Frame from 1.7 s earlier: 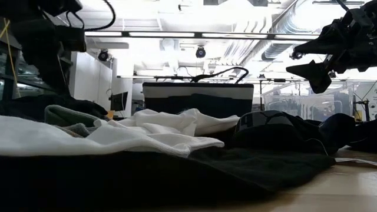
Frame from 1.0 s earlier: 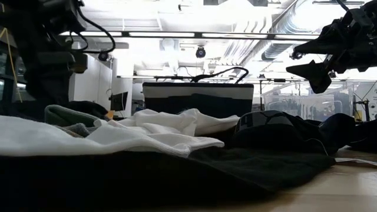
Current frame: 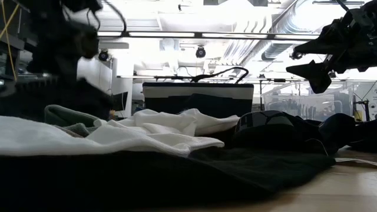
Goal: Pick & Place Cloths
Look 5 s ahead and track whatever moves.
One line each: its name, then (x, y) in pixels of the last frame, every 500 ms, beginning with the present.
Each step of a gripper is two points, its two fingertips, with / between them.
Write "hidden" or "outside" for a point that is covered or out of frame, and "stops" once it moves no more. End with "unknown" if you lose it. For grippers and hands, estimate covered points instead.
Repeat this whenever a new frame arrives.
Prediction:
dark gray boxer briefs: (66, 102) (67, 97) (68, 92) (70, 87) (66, 88) (62, 90) (62, 90) (81, 59) (98, 52) (115, 44) (132, 36)
thick black cloth: (42, 107) (44, 102) (45, 97) (46, 92) (44, 92) (41, 92) (41, 92) (45, 97) stops
robot's left gripper: (73, 89)/(73, 88) (95, 9)/(95, 8) (64, 39)/(64, 39) (51, 56)/(54, 49) (30, 57)/(34, 44) (23, 56)/(20, 52) (27, 51)/(26, 51) outside outside outside outside
robot's right gripper: (295, 52)/(288, 70) (295, 52)/(288, 70) (295, 52)/(287, 70) (295, 51)/(288, 70) (295, 51)/(288, 70) (295, 51)/(288, 70) (295, 51)/(288, 71) (294, 31)/(287, 56) (298, 10)/(288, 35) outside outside

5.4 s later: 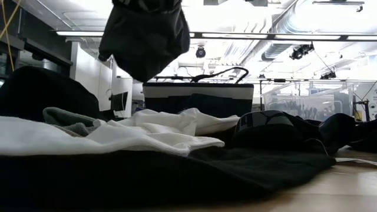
dark gray boxer briefs: (145, 25) (160, 16) (143, 9) (150, 12) (161, 15) (206, 25) (251, 35) (279, 50) (297, 70) (305, 89) (307, 95)
robot's right gripper: outside outside outside outside outside outside (241, 7)/(241, 7) (269, 39)/(269, 39) (301, 62)/(301, 62) (304, 80)/(304, 79) (312, 85)/(314, 84)

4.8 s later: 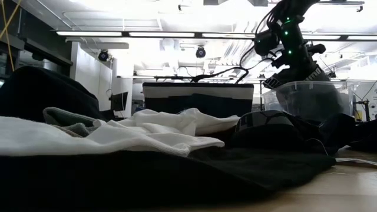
dark gray boxer briefs: (306, 94) (307, 96) (309, 98) (308, 104) (303, 112) (304, 115) (305, 118) stops
robot's left gripper: outside outside outside outside outside outside outside outside (103, 2)/outside outside (92, 2)/outside
robot's right gripper: (309, 84)/(309, 84) (314, 85)/(322, 79) (316, 74)/(330, 66) (306, 70)/(322, 67) (274, 70)/(288, 73) (283, 84)/(298, 83) (292, 80)/(307, 78) (310, 50)/(327, 54) (367, 39)/outside outside outside

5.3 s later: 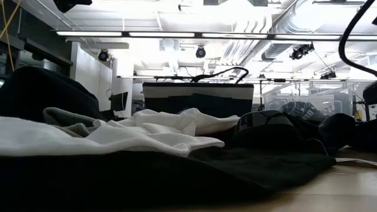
small black garment: (370, 135) (368, 131) (362, 115) (316, 54) (285, 19) (297, 29) (313, 52) (309, 72) (305, 92) (307, 103) (308, 103)
robot's left gripper: (92, 2)/outside (92, 3)/outside (92, 2)/outside (92, 2)/outside (93, 2)/outside (96, 1)/outside (97, 4)/outside (99, 7)/outside stops
robot's right gripper: outside outside outside outside outside (289, 14)/(290, 14) (298, 39)/(298, 39) (298, 68)/(298, 68) (307, 86)/(307, 85) (309, 97)/(309, 97) (310, 91)/(310, 89)

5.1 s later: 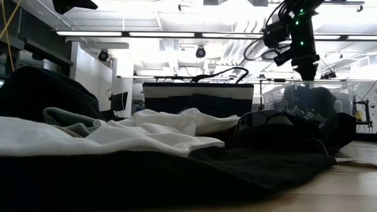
black socks with tag: (290, 132) (290, 132) (290, 132) (290, 132) (290, 132) (290, 132) (296, 132) (312, 134) (317, 125) (303, 76) (273, 44)
white cloth: (176, 125) (176, 125) (176, 125) (176, 125) (176, 125) (176, 125) (176, 125) (184, 124) (189, 124) (197, 118) (202, 121)
robot's left gripper: (98, 7)/outside (98, 7)/outside (96, 10)/outside (89, 12)/outside (86, 11)/outside (83, 11)/outside (78, 17)/outside stops
robot's right gripper: (309, 89)/(311, 86) (298, 70)/(307, 73) (288, 47)/(302, 59) (280, 46)/(303, 60) (268, 88)/(291, 97) (268, 120)/(286, 121) (290, 155)/(310, 153) (350, 166)/(359, 164) (348, 124)/(348, 124) (301, 32)/(301, 32) (270, 5)/(270, 5)

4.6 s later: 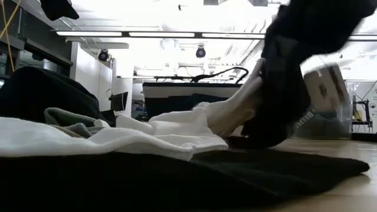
black socks with tag: (299, 64) (266, 39) (272, 42) (293, 46) (313, 66) (309, 83) (311, 93) (310, 99) stops
white cloth: (199, 117) (203, 122) (203, 130) stops
robot's left gripper: (78, 17)/outside (79, 16)/outside (81, 14)/outside outside outside (119, 6)/outside (119, 6)/outside (118, 6)/outside (118, 6)/outside (118, 6)/outside (110, 14)/outside
robot's right gripper: (292, 23)/(292, 23) (268, 3)/(269, 3) (277, 3)/(277, 3) (298, 18)/(298, 18) (319, 42)/(319, 42) (296, 73)/(296, 73) (301, 100)/(301, 100) (305, 108)/(305, 108) (294, 96)/(301, 96) (272, 82)/(283, 86) (264, 58)/(273, 66)

